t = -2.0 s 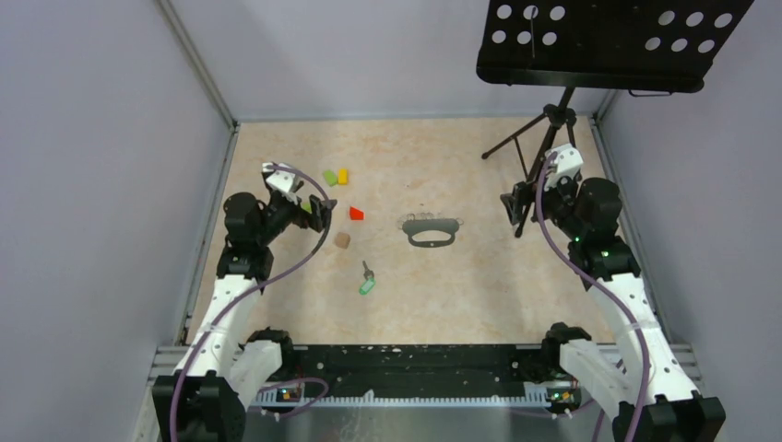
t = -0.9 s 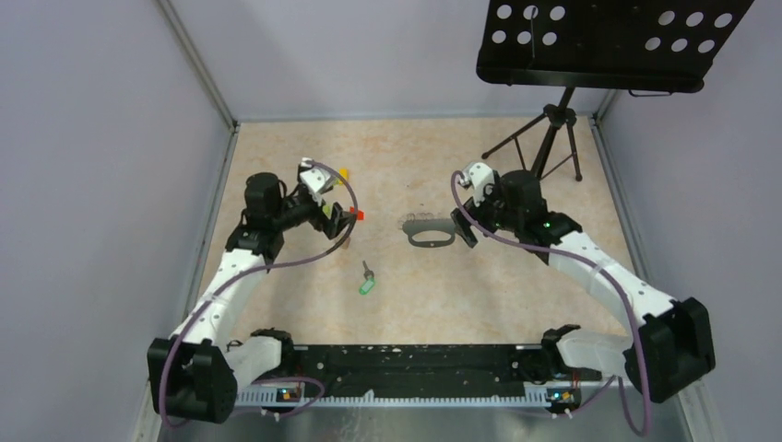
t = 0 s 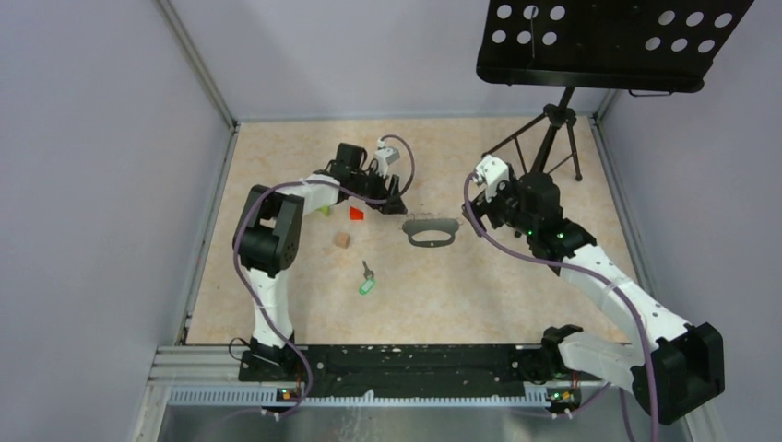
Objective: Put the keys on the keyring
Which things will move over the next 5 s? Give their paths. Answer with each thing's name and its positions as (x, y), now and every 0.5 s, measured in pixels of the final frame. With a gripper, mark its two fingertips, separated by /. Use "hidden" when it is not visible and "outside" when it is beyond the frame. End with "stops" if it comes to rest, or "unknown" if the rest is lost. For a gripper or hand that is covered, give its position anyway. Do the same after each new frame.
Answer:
left gripper: (407, 210)/(391, 214) (410, 214)/(396, 217) (413, 217)/(400, 220) (417, 216)/(403, 219) (420, 215)/(407, 219) (419, 214)/(407, 216) (417, 207)/(407, 212) (414, 212)/(405, 216) (411, 231)/(401, 234) (407, 233)/(393, 238) (399, 226)/(388, 231)

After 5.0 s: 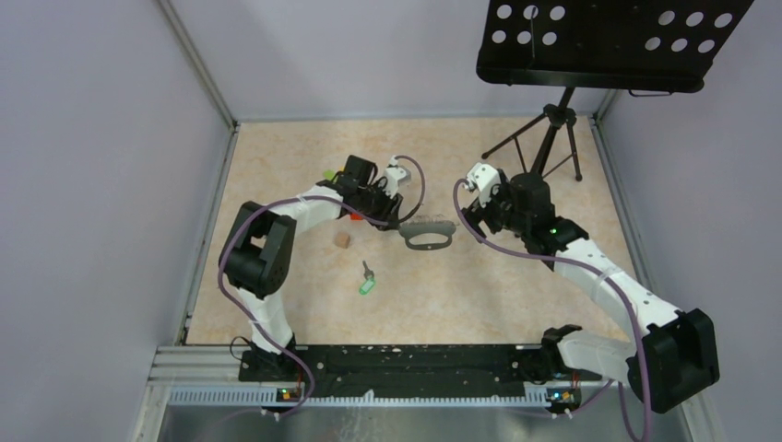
grey metal keyring plate: (426, 233) (426, 233) (426, 233) (425, 232) (413, 242) (405, 253) (414, 249) (422, 245) (424, 247) (430, 253) (426, 254)
left gripper: (400, 226)/(387, 231) (399, 228)/(391, 231) (398, 228)/(394, 230) (404, 216)/(402, 218) (411, 214)/(409, 216) (418, 226)/(416, 228) (420, 227)/(418, 230) (422, 227)/(419, 230) (422, 227)/(419, 230) (422, 228)/(418, 236) (421, 225)/(416, 238)
right gripper: (461, 210)/(480, 242) (460, 211)/(480, 243) (459, 213)/(480, 244) (452, 221)/(471, 244) (441, 197)/(434, 220) (430, 214)/(427, 233) (426, 222)/(425, 236) (423, 229)/(423, 237) stops

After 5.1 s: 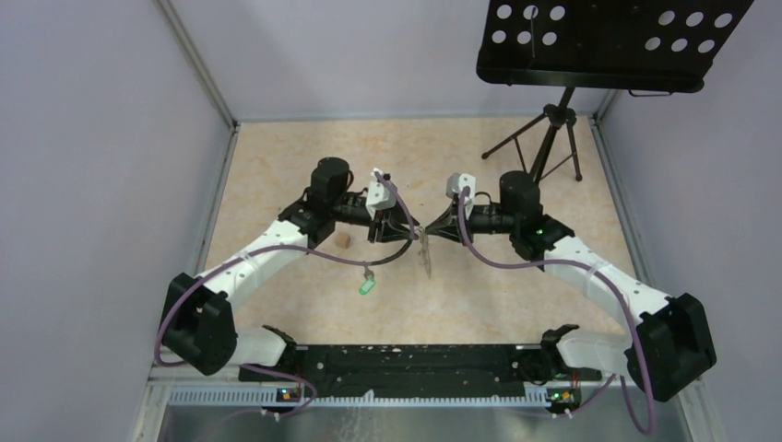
grey metal keyring plate: (425, 254) (427, 252) (428, 251) (429, 256) (429, 265) (429, 270) (431, 267) (432, 263) (421, 256) (427, 259) (430, 265)
left gripper: (420, 225)/(415, 238) (422, 226)/(418, 236) (424, 227)/(421, 233) (424, 233)/(421, 237) (423, 243)/(420, 246) (422, 247)/(420, 250) (424, 242)/(422, 245) (426, 237)/(424, 240) stops

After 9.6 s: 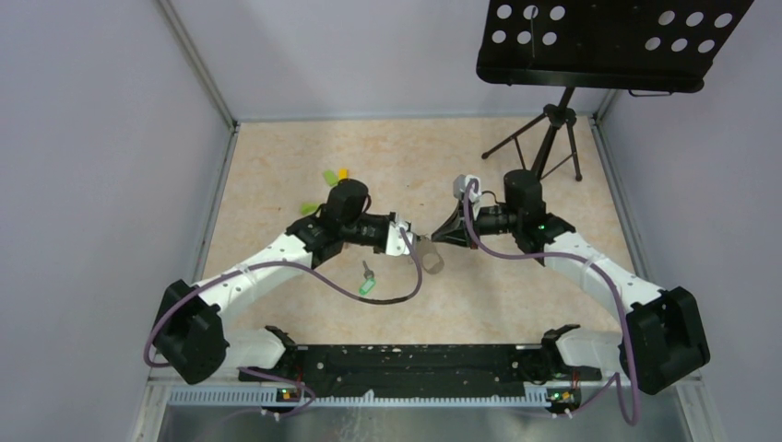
grey metal keyring plate: (430, 256) (419, 263) (415, 266) (423, 263) (418, 263) (419, 261) (418, 260) (436, 271) (456, 284) stops
left gripper: (424, 237)/(422, 242) (422, 244)/(420, 249) (422, 245)/(419, 250) (422, 237)/(420, 243) (420, 237)/(419, 243) (422, 235)/(421, 242) (425, 233)/(423, 241) (419, 236)/(416, 255) (412, 242)/(407, 271) (432, 268)/(422, 297) (453, 280)/(441, 307)
right gripper: (431, 237)/(433, 241) (430, 230)/(430, 242) (428, 228)/(427, 244) (425, 232)/(424, 245) (422, 238)/(422, 247) (423, 239)/(423, 244) (425, 238)/(425, 242) (440, 241)/(443, 251) (456, 245)/(463, 261) (470, 243)/(487, 265) (483, 228)/(502, 256)

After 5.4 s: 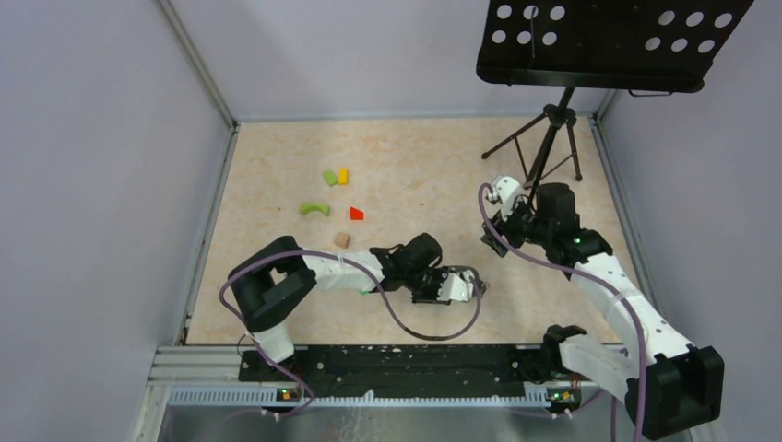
grey metal keyring plate: (459, 282) (462, 279) (464, 277) (464, 277) (464, 277) (464, 277) (464, 277) (464, 277) (457, 272) (438, 260) (426, 253)
left gripper: (462, 281)/(450, 304) (465, 276)/(452, 301) (469, 272)/(455, 298) (469, 274)/(458, 296) (466, 279)/(459, 291) (466, 277)/(455, 296) (467, 277)/(454, 300) (467, 281)/(458, 296) (460, 279)/(457, 284) (448, 265)/(445, 269) (440, 256)/(437, 260)
right gripper: (483, 228)/(502, 256) (482, 230)/(502, 258) (481, 231)/(502, 259) (481, 231)/(502, 259) (481, 232)/(502, 260) (481, 233)/(502, 261) (481, 233)/(502, 261) (481, 233)/(502, 261) (477, 230)/(493, 257) (468, 222)/(471, 247) (462, 217)/(458, 241)

